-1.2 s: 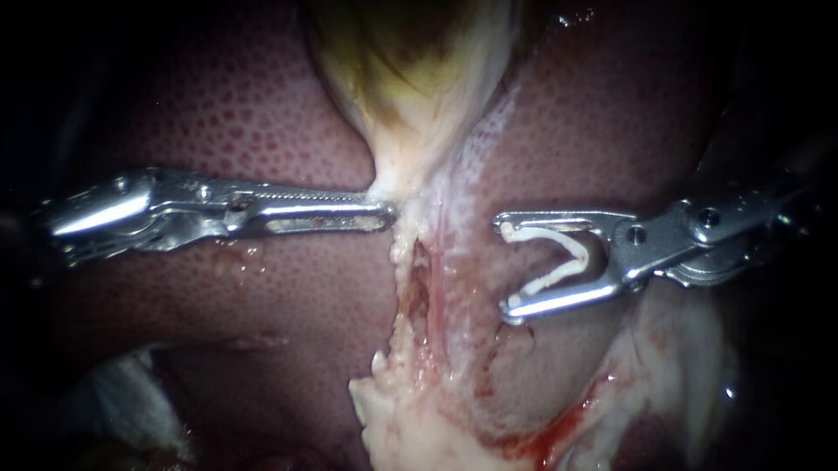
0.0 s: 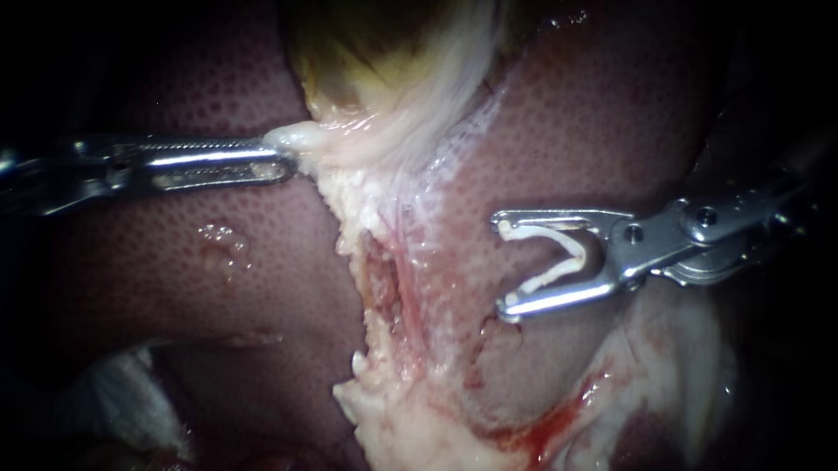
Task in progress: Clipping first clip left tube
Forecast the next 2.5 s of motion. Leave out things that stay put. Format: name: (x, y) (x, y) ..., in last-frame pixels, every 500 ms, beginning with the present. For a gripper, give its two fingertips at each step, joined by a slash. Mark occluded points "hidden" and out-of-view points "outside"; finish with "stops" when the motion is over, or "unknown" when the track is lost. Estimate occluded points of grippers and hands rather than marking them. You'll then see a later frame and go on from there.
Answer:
white surgical clip: (542, 262) (463, 293) (409, 314) (384, 325) (360, 338) (351, 347)
right gripper: (494, 217)/(499, 314) (422, 256)/(422, 339) (379, 280)/(369, 357) (354, 294)/(346, 368) (323, 314)/(327, 381) (312, 345)/(312, 358)

